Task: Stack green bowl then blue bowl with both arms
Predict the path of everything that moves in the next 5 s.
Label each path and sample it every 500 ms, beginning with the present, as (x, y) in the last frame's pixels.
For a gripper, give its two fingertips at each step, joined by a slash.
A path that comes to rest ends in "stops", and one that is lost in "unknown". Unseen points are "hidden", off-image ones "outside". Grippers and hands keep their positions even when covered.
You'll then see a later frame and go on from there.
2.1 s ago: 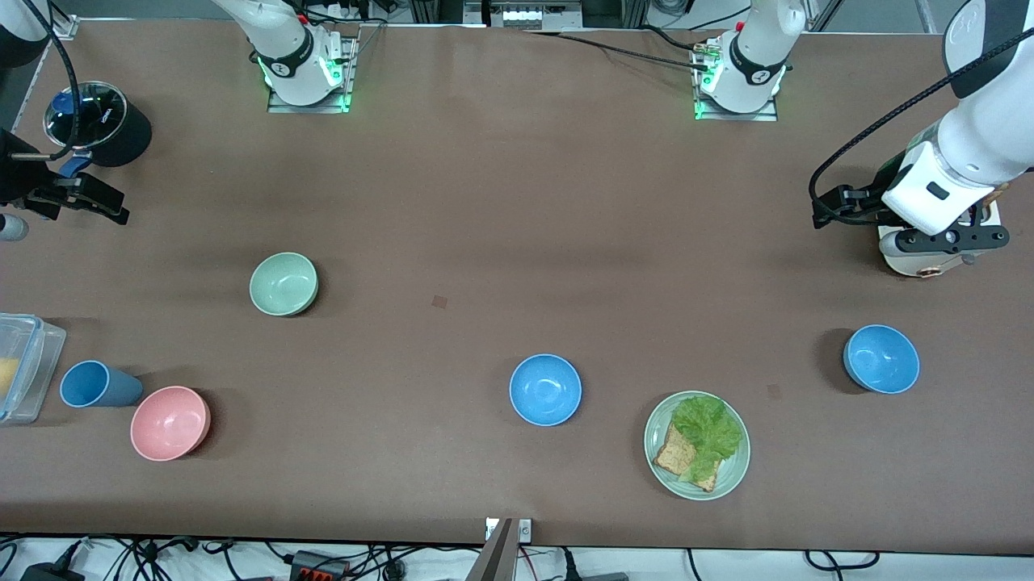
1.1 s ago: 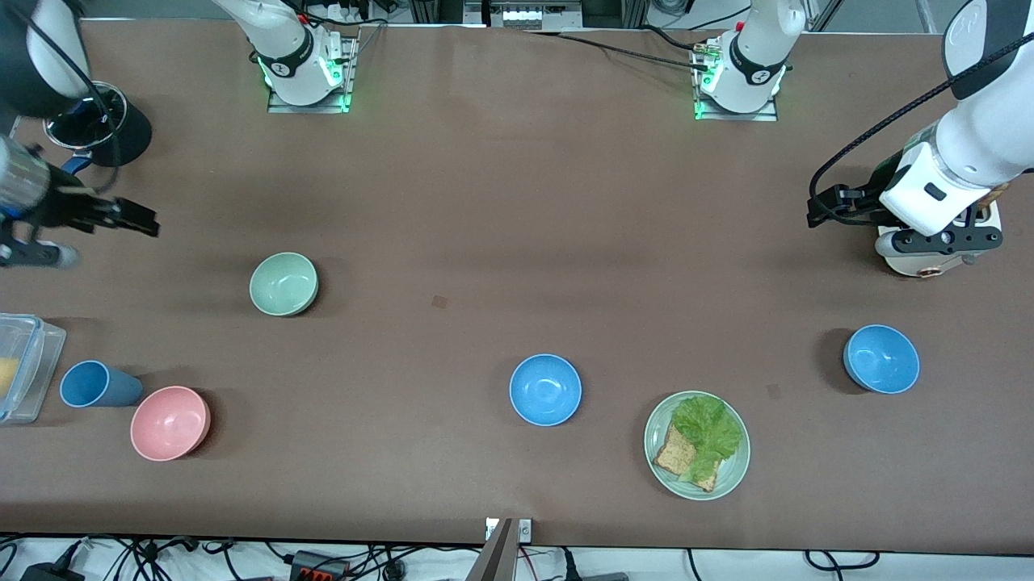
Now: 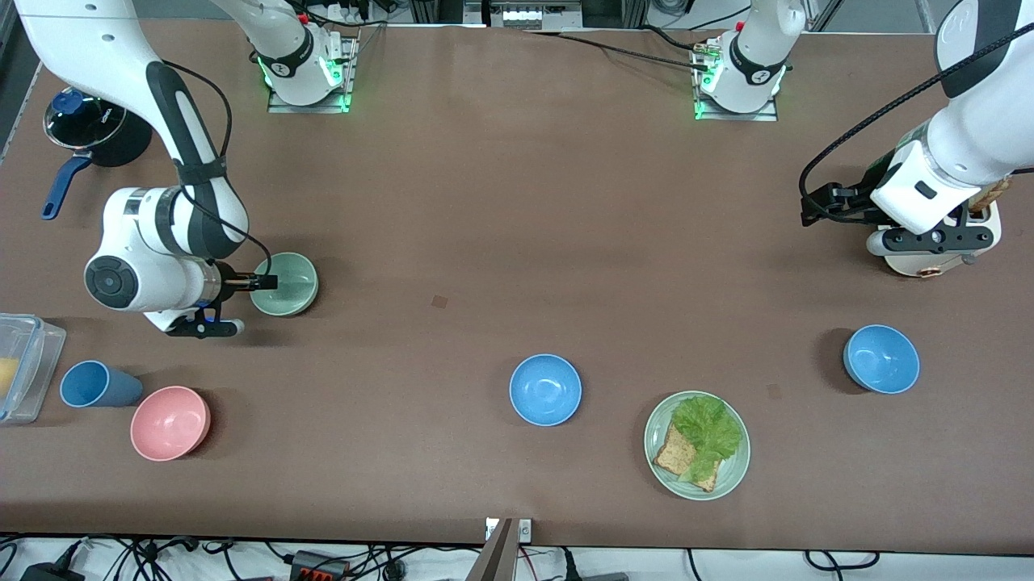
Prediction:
green bowl: (283, 284) (283, 284) (287, 282) (378, 276) (471, 259) (521, 251) (533, 255) stops
robot's left gripper: (805, 220)/(863, 219) (804, 220)/(862, 219) (803, 218)/(861, 216) (803, 217)/(861, 216) (803, 219)/(860, 218) (819, 252)/(873, 247) (868, 297)/(918, 291) (880, 316)/(928, 314) (887, 335)/(933, 336) (877, 346)/(920, 350) (868, 347)/(908, 352)
robot's right gripper: (228, 281)/(271, 282) (244, 279)/(268, 280) (254, 280)/(257, 280) (323, 286)/(325, 286) (444, 258)/(446, 258) (500, 250)/(502, 250) (480, 259)/(503, 261) (340, 277)/(392, 287) (223, 299)/(277, 314) (118, 302)/(171, 313) (35, 271)/(96, 277)

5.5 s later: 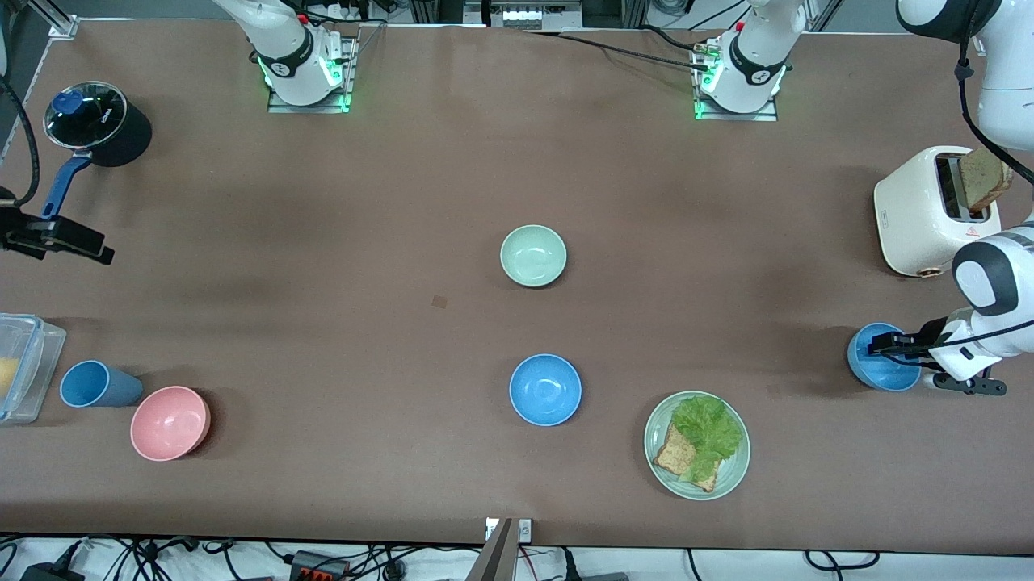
blue bowl: (884, 357) (885, 355) (885, 355) (860, 337) (826, 312) (792, 287) (673, 265) (561, 253) (535, 250) (531, 247) (527, 246)
robot's left gripper: (871, 351)/(905, 355) (885, 355)/(923, 360) (889, 350)/(926, 357) (888, 353)/(911, 357) (897, 357)/(899, 358) (855, 303)/(857, 303) (701, 269)/(704, 269) (584, 254)/(586, 254) (567, 247)/(569, 247) (560, 241)/(563, 241) (559, 245)/(561, 245)
robot's right gripper: (47, 254)/(108, 258) (63, 224)/(122, 228) stops

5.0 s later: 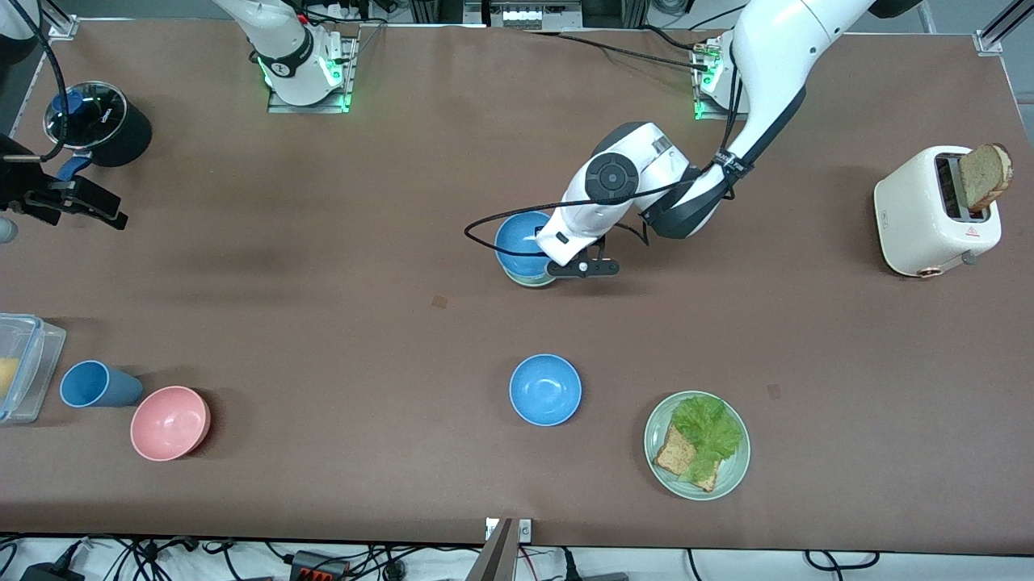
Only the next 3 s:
robot's left gripper: (559, 245)/(561, 245) (553, 248)/(565, 247) (591, 271)/(614, 269) (676, 298)/(711, 301) (767, 298)/(823, 299) (817, 241)/(878, 238) (798, 226)/(858, 225)

